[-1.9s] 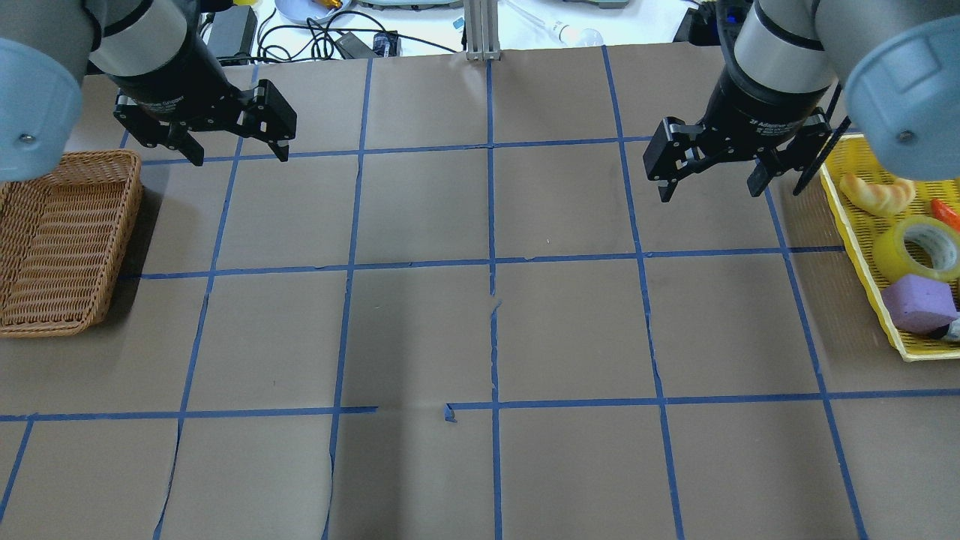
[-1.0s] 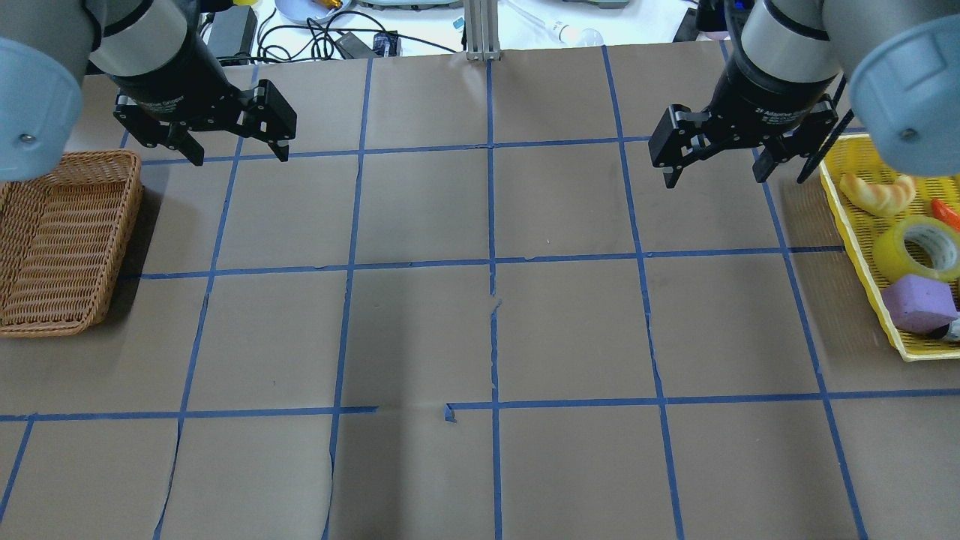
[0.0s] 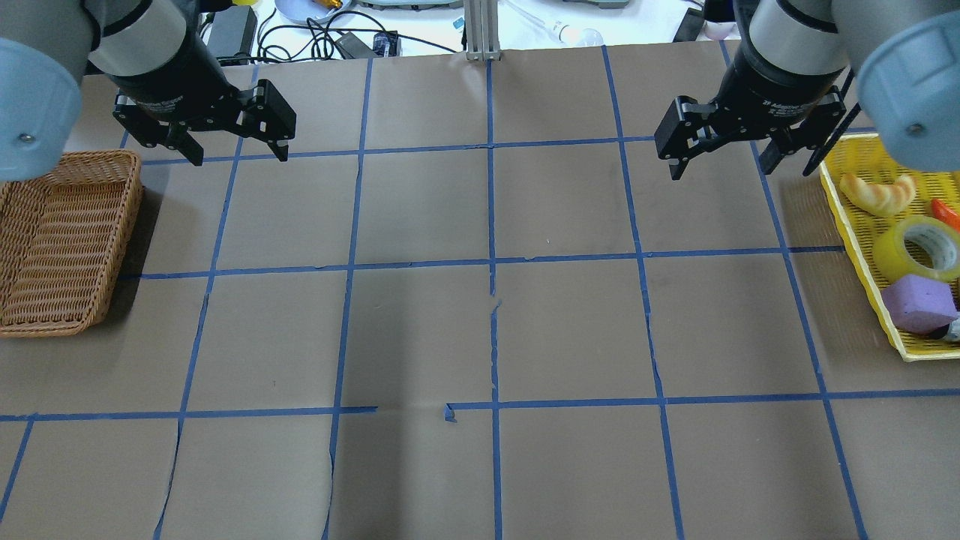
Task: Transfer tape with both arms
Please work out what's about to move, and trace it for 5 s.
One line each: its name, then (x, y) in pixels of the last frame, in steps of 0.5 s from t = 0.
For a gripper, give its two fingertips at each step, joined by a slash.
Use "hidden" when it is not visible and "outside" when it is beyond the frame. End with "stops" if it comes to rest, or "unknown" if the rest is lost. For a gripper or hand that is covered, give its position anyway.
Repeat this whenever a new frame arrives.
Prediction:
yellow tape roll: (919, 251) (919, 251) (919, 251) (919, 251) (919, 251) (919, 251) (919, 251) (919, 251) (929, 237) (894, 197) (738, 169)
robot's right gripper: (676, 173)/(759, 168) (675, 174)/(757, 169) (683, 167)/(766, 165) (814, 146)/(897, 158) (908, 177)/outside (884, 205)/(949, 221) (879, 228)/(941, 244) (875, 244)/(918, 257) (898, 235)/(913, 239) (865, 184)/(881, 187) (693, 152)/(707, 157)

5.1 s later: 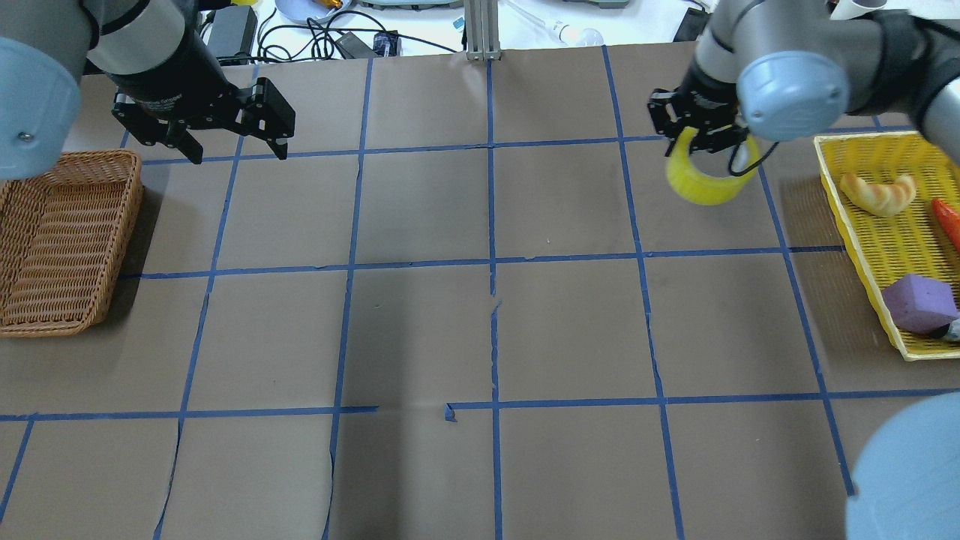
yellow tape roll: (711, 166) (574, 192) (515, 208) (496, 214) stops
robot's left gripper: (204, 158)/(281, 153) (204, 159)/(282, 153) (204, 159)/(281, 153) (204, 158)/(281, 153) (203, 158)/(281, 153) (206, 159)/(284, 154) (210, 160)/(287, 155) (209, 159)/(287, 154) (207, 159)/(285, 153) (229, 155)/(303, 146) (353, 158)/(411, 141)
robot's right gripper: (667, 154)/(680, 159) (540, 175)/(550, 182) (491, 189)/(499, 196) (469, 196)/(478, 203) (461, 184)/(485, 204) (507, 154)/(557, 180) (660, 144)/(729, 157) (719, 186)/(800, 189) (708, 182)/(790, 183) (673, 170)/(753, 173) (657, 166)/(735, 166)

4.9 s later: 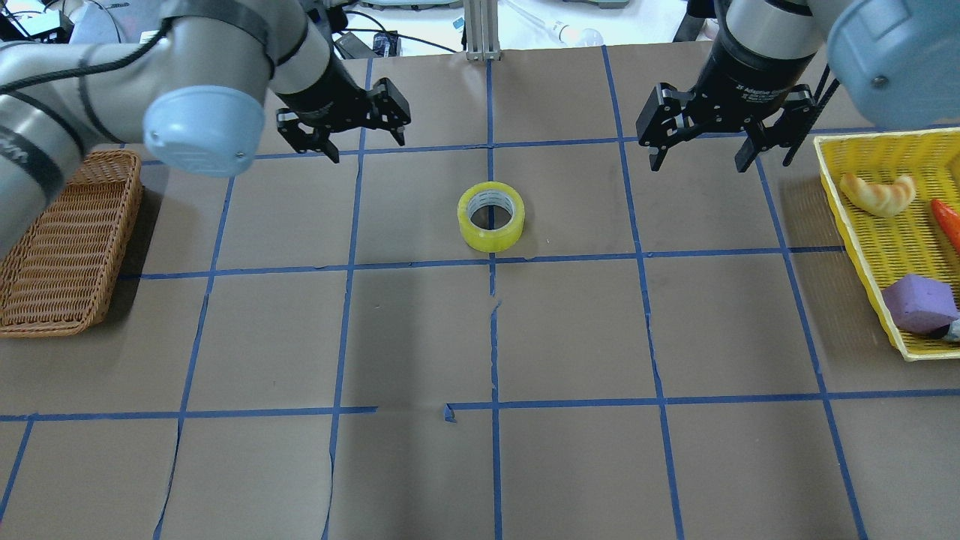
yellow tape roll: (490, 216) (490, 216) (491, 216) (492, 216) (438, 190) (316, 154) (189, 192) (63, 229) (56, 241) stops
robot's left gripper: (338, 156)/(398, 139) (417, 183)/(469, 170) (441, 212)/(487, 205) (457, 217)/(476, 216) (414, 193)/(425, 192) (273, 156)/(285, 154) (90, 182)/(102, 183) (10, 224)/(21, 226) (23, 235)/(34, 237) (14, 203)/(60, 207) (103, 145)/(168, 146)
robot's right gripper: (656, 165)/(735, 167) (660, 170)/(738, 165) (662, 183)/(739, 177) (671, 196)/(749, 188) stops

